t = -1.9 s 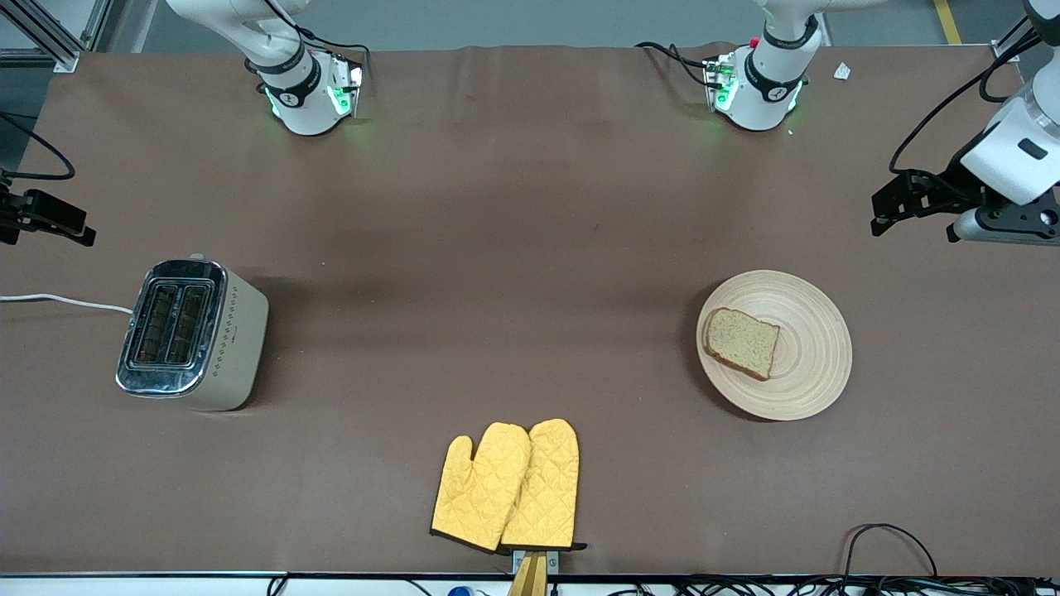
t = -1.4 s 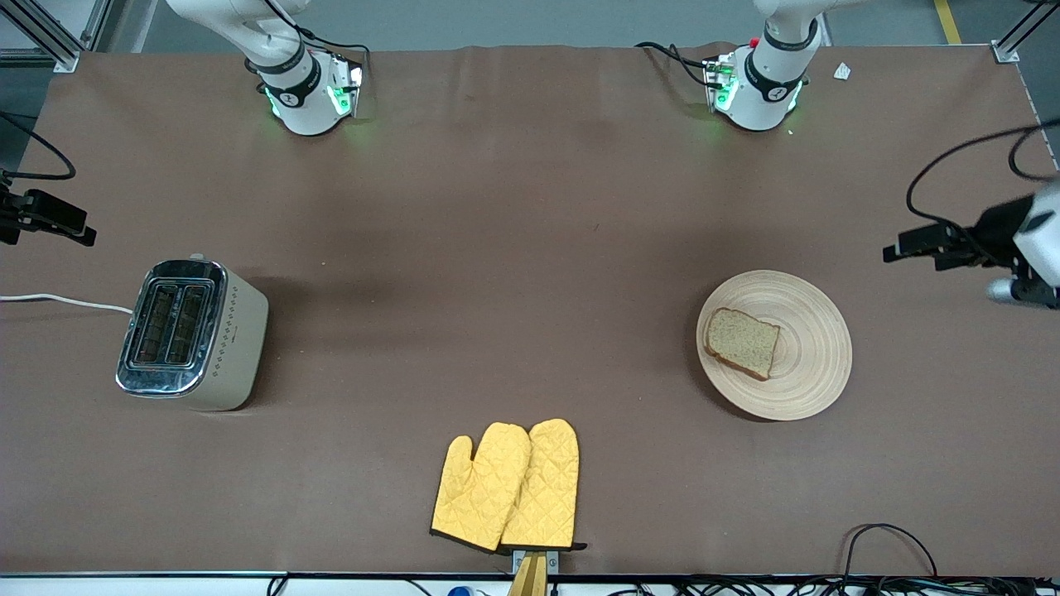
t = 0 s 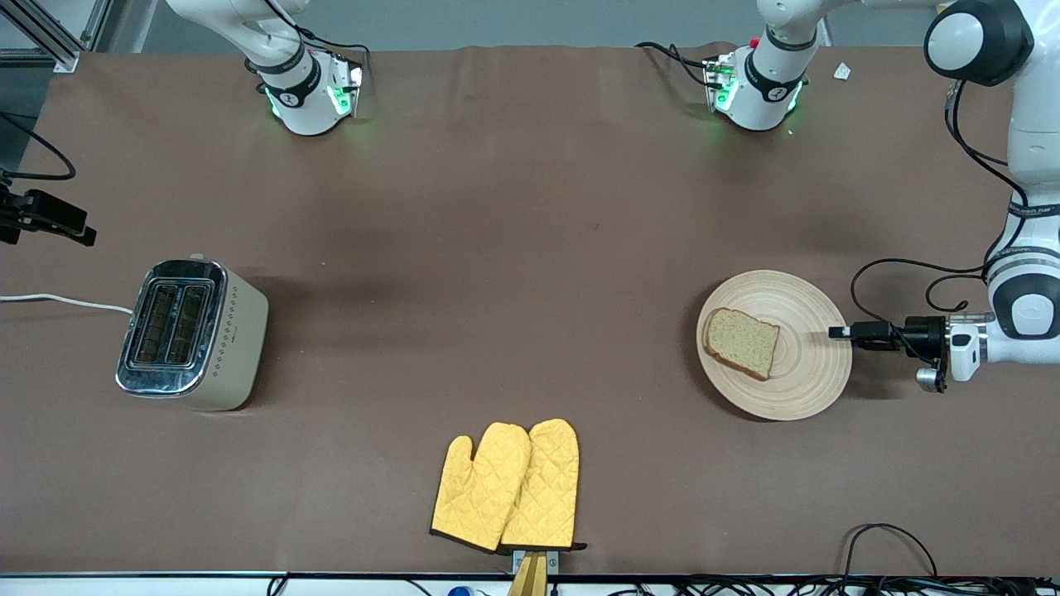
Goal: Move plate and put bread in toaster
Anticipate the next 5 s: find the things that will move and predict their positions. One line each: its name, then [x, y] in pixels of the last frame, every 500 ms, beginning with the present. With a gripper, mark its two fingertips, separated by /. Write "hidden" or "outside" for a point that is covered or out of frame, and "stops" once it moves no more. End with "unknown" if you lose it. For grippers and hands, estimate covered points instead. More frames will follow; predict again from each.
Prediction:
round wooden plate: [773, 344] [702, 354] [630, 364] [506, 338] [428, 310] stops
slice of bread: [742, 343] [669, 352] [596, 361] [474, 336] [401, 307] stops
robot's left gripper: [831, 333]/[838, 341] [832, 341]/[833, 342] [738, 358]/[739, 359] [557, 342]/[560, 343] [475, 295]/[478, 296] [489, 319]/[503, 324] [641, 351]/[662, 363] [752, 361]/[798, 390] [824, 287]/[891, 305] [859, 242]/[935, 250] [845, 227]/[916, 231]
robot's right gripper: [19, 238]/[90, 239] [20, 237]/[90, 239] [19, 237]/[90, 239] [18, 237]/[89, 239] [18, 237]/[89, 239] [18, 237]/[89, 239] [128, 260]/[187, 261] [298, 269]/[346, 280] [345, 259]/[386, 273] [355, 273]/[394, 286] [369, 282]/[406, 293]

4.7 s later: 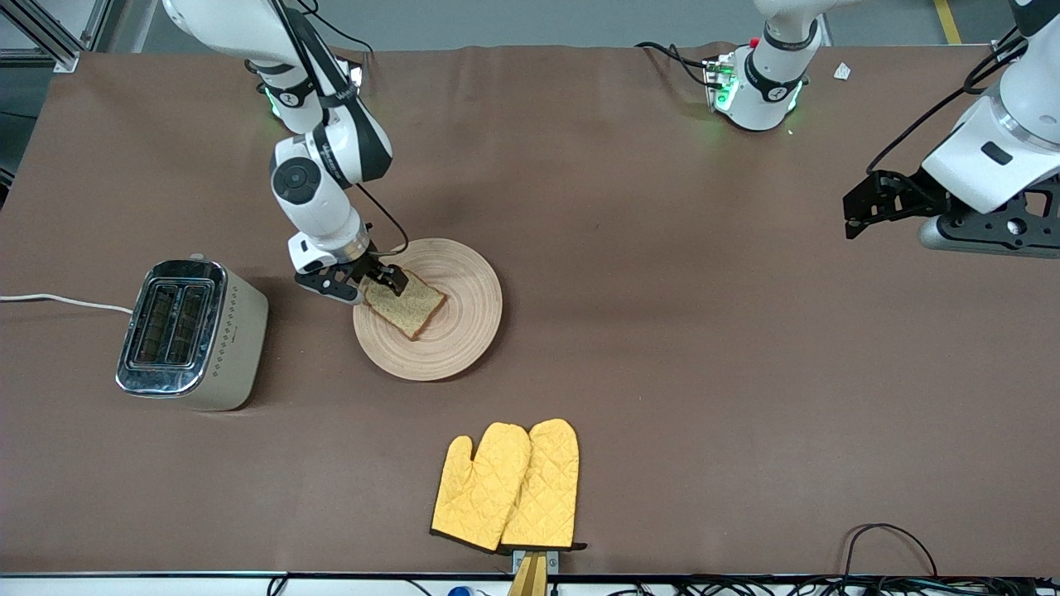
slice of bread: [404, 301] [407, 301] [409, 303] [413, 303] [400, 297] [375, 288] [275, 279] [161, 270] [154, 291] [151, 309] [158, 314]
robot's left gripper: [852, 233]/[926, 240] [843, 218]/[914, 222] [848, 225]/[917, 227] [851, 225]/[921, 228] stops
robot's right gripper: [360, 280]/[397, 292] [369, 282]/[405, 293] [377, 285]/[403, 293] [389, 288]/[396, 290] [390, 278]/[397, 280] [350, 270]/[358, 272] [264, 267]/[274, 268] [140, 278]/[153, 279] [136, 299]/[147, 300] [125, 303]/[134, 304] [136, 305]/[147, 306]

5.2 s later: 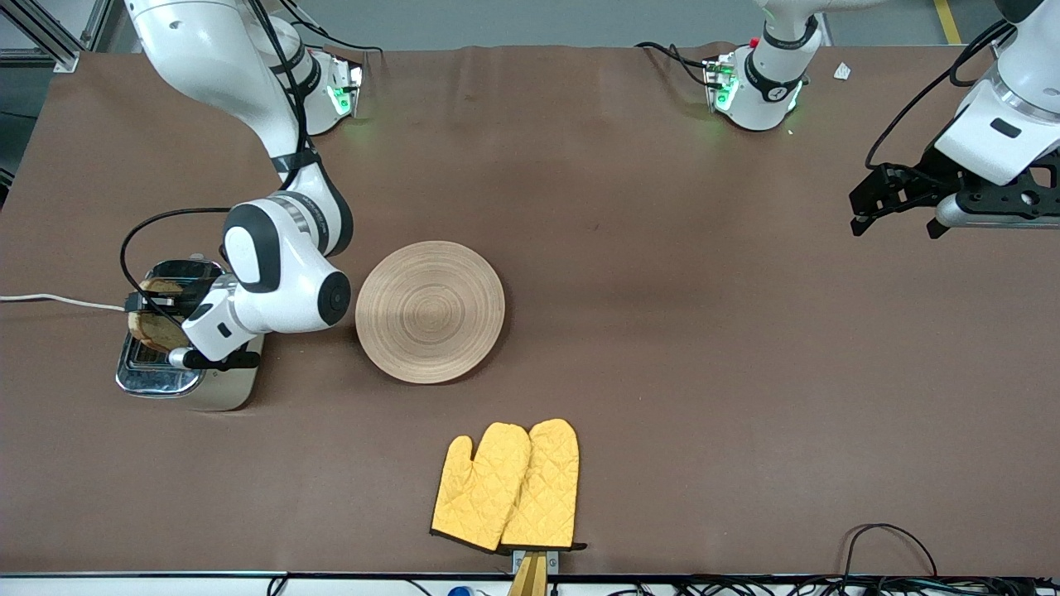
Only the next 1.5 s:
slice of bread: [161, 316] [176, 328] stops
robot's right gripper: [125, 305]/[151, 308] [109, 301]/[168, 308] [103, 262]/[176, 285] [41, 235]/[110, 259]

